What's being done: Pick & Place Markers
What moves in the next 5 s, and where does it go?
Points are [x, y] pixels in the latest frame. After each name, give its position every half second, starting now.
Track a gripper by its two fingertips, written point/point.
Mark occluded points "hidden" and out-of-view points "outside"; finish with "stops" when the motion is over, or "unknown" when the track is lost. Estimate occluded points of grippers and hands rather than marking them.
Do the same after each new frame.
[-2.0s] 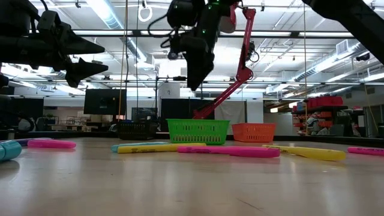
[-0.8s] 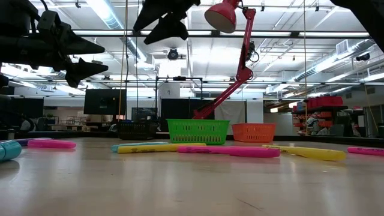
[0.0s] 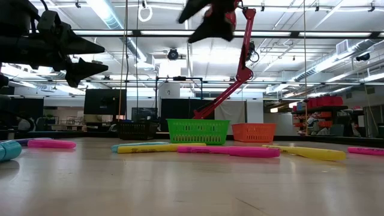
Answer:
robot's right gripper: [182, 22]/[191, 40] [269, 11]/[270, 32] [298, 17]/[301, 35] [304, 25]/[311, 41] [300, 41]/[313, 53] [308, 46]/[324, 57] [314, 43]/[331, 54] [327, 40]/[346, 51] [335, 45]/[355, 55] [358, 65]/[381, 70] [382, 95]/outside

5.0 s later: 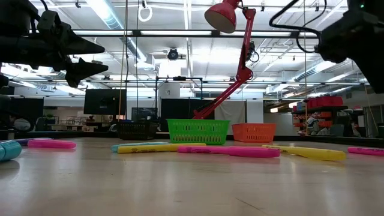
pink highlighter marker: [382, 152] [382, 152] [382, 152] [381, 152] [381, 152] [372, 133] [362, 99] [360, 62] [335, 55] [269, 48] [211, 31]
robot's right gripper: [382, 95]/outside outside outside outside outside [377, 139]/[378, 139] [361, 100]/[362, 100] [367, 57]/[368, 58] [329, 57]/[329, 58] [260, 48]/[261, 48] [206, 30]/[207, 31]

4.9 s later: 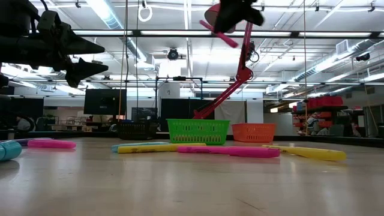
pink highlighter marker: [218, 34] [183, 18] [170, 2] [167, 0] [167, 0] [167, 1] hidden hidden hidden hidden hidden
robot's left gripper: [108, 68]/[105, 51] [108, 68]/[105, 51] [108, 68]/[105, 51] [108, 68]/[105, 51] [108, 68]/[105, 51] [107, 60]/[102, 34] [102, 19]/outside outside outside outside outside
robot's right gripper: [215, 33]/[216, 34] [181, 16]/[182, 17] outside outside outside outside outside outside outside outside outside

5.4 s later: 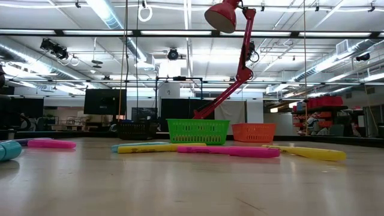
pink highlighter marker: hidden hidden hidden hidden hidden hidden hidden [149, 2] [143, 23] [137, 43] [133, 58]
robot's left gripper: outside outside outside outside outside outside outside [149, 8]/[151, 7] [141, 33]/[143, 32] [137, 50]/[139, 49] [133, 61]/[135, 60]

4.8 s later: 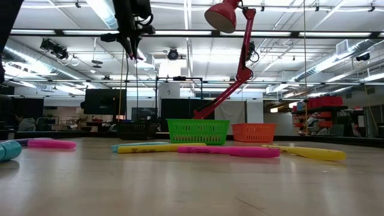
pink highlighter marker: [134, 55] [131, 62] [135, 82] [134, 98] [133, 112] [130, 118] hidden hidden hidden hidden hidden
robot's left gripper: [133, 59]/[135, 59] [129, 65]/[131, 65] [134, 85]/[136, 85] [133, 100]/[135, 100] [134, 114]/[136, 113] [130, 125]/[132, 125] [134, 128]/[141, 126] [135, 127]/[144, 126] [140, 110]/[149, 109] [144, 95]/[151, 93] [156, 69]/[160, 65]

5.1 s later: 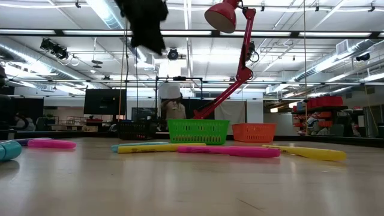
robot's left gripper: [163, 52]/[166, 46] outside outside outside outside outside outside outside outside outside outside
robot's right gripper: outside outside outside outside outside [276, 6]/[288, 13] [279, 40]/[292, 46] [278, 78]/[292, 83] [277, 124]/[291, 125] [274, 141]/[287, 140] [282, 155]/[297, 155]

